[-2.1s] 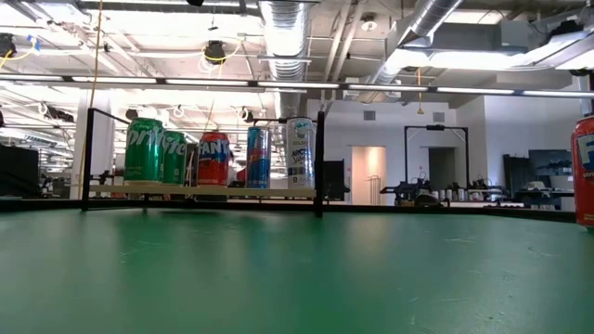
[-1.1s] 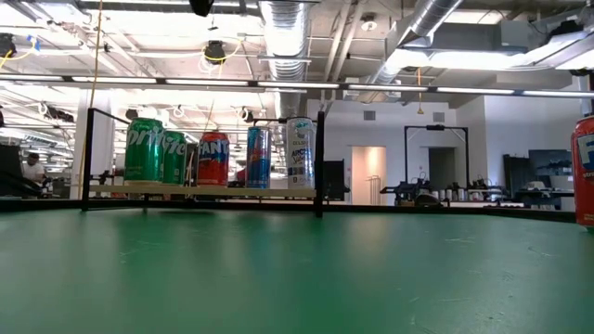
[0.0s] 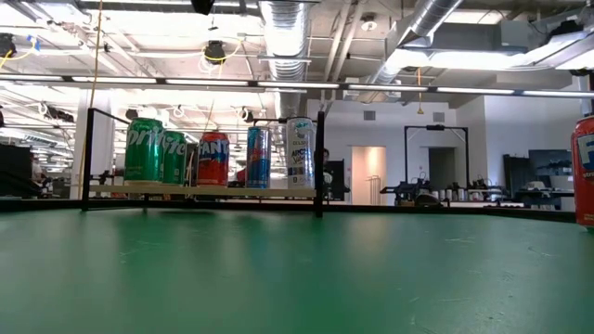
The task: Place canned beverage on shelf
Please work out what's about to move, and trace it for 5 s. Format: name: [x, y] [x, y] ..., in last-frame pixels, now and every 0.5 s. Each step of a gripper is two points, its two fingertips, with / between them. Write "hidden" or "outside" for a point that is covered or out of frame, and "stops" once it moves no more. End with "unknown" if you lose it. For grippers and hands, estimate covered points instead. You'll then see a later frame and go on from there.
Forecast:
white Celsius can: hidden hidden hidden hidden [305, 46] [290, 97] [293, 127] [288, 137] [291, 142] stops
robot's left gripper: outside outside outside outside [238, 0]/outside [236, 17]/outside [239, 27]/[243, 4] stops
robot's right gripper: outside outside outside outside/[526, 21] [315, 6]/[324, 36] [305, 80]/[304, 89] [307, 101]/[303, 106] [304, 103]/[297, 107] [304, 120]/[297, 123] [311, 120]/[304, 123] [310, 119]/[303, 123]

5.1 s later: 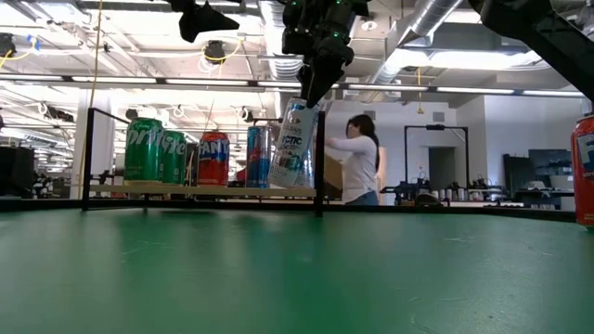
white Celsius can: [293, 143] [293, 143] [288, 144] [282, 145] [281, 145] [282, 145] [283, 145] [284, 145] [288, 146] [295, 145] [296, 145]
robot's left gripper: [240, 24]/[242, 0] [240, 24]/outside [240, 24]/[243, 0] [246, 64]/[253, 50] [248, 114]/[250, 113] [262, 148]/[262, 148] [259, 154]/[259, 154] [265, 143]/[265, 143] [270, 146]/[270, 146] [277, 155]/[277, 155] [279, 155]/[279, 155]
robot's right gripper: [310, 119]/[303, 123] [307, 119]/[302, 123] [306, 120]/[302, 123] [320, 66]/[317, 75] [349, 32]/[348, 47] [357, 25]/[354, 46] [362, 23]/[357, 45] [364, 14]/[357, 39] [365, 12]/[358, 38] [365, 11]/[357, 37] [364, 22]/[356, 49]

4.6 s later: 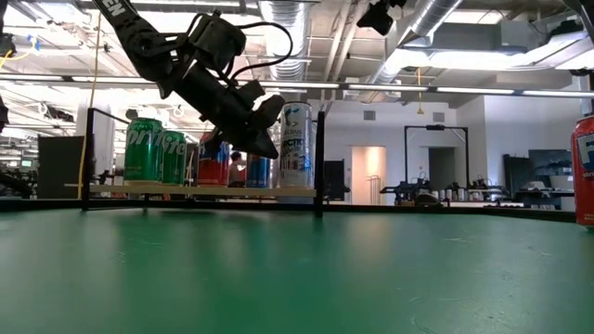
robot's left gripper: [277, 155]/[277, 155] [280, 155]/[280, 155] [284, 154]/[284, 154] [272, 145]/[272, 145] [277, 136]/[277, 136] [276, 137]/[276, 137] [281, 133]/[281, 133] [276, 117]/[276, 117] [237, 50]/[237, 50] [217, 4]/[217, 4] outside
robot's right gripper: [365, 11]/[358, 37] [364, 26]/[356, 53] [363, 24]/[354, 51] [357, 19]/[348, 46] [359, 13]/[348, 42] [360, 13]/[349, 42] outside outside outside outside/[412, 16] outside/[410, 6]

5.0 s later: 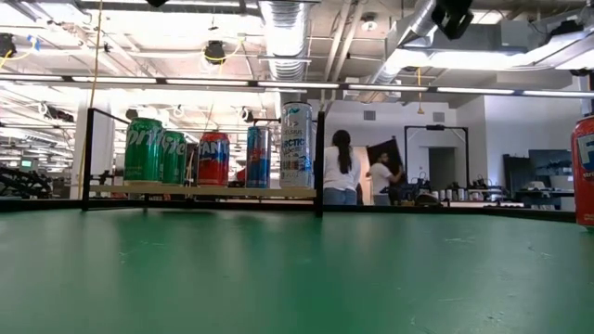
blue Red Bull can: hidden hidden hidden hidden hidden hidden hidden hidden hidden [130, 78] [213, 112]
robot's left gripper: outside outside outside outside outside outside outside outside outside [172, 55]/[150, 36] [220, 92]/[219, 83]
robot's right gripper: outside/[410, 6] outside/[383, 33] outside/[378, 29] outside/[373, 38] outside/[373, 39] outside/[374, 39] outside/[374, 39] outside/[374, 39] outside/[374, 39] outside/[376, 37] [374, 7]/[368, 47]

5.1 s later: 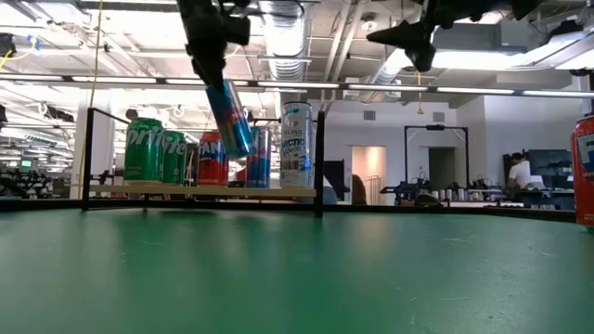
blue Red Bull can: [229, 119] [238, 134] [241, 146] [245, 148] [247, 148] stops
robot's left gripper: [222, 96]/[222, 89] [235, 111]/[232, 105] [239, 124]/[235, 118] [244, 127]/[239, 121] [238, 107]/[236, 98] [225, 112]/[228, 102] [222, 138]/[222, 138] [235, 136]/[235, 136] [237, 136]/[237, 136] [234, 136]/[234, 136] [243, 133]/[243, 133]
robot's right gripper: [368, 15]/[365, 53] [363, 21]/[363, 58] [366, 17]/[364, 55] [367, 21]/[365, 58] [369, 22]/[366, 60] [375, 20]/[370, 59] [377, 30]/[374, 68] [377, 31]/[374, 68] [377, 30]/[374, 68] [377, 29]/[375, 68] [383, 21]/[378, 63]

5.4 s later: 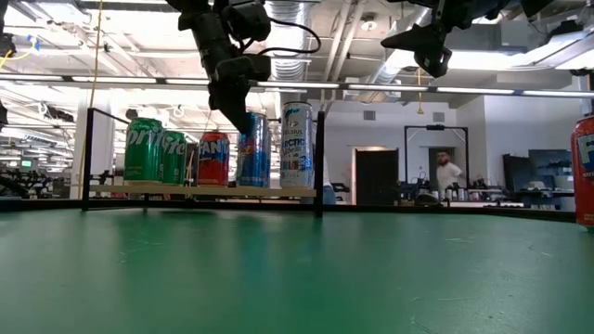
orange Fanta can: [592, 173] [592, 173] [592, 173] [592, 173] [592, 173] [592, 173] [592, 173] [592, 171] [565, 153] [438, 104] [315, 132]
robot's left gripper: [246, 133]/[246, 133] [245, 130]/[245, 130] [249, 75]/[249, 75] [265, 60]/[265, 60] [263, 60]/[263, 60] [263, 60]/[263, 60] [259, 64]/[259, 64] [259, 63]/[259, 63] [248, 17]/[248, 17] outside [201, 35]/[189, 18]
robot's right gripper: [383, 21]/[378, 63] [383, 20]/[379, 63] [499, 7]/[494, 54] [573, 83]/[584, 97] outside outside outside outside [592, 158]/outside [422, 83]/[445, 104] [278, 114]/[308, 131]

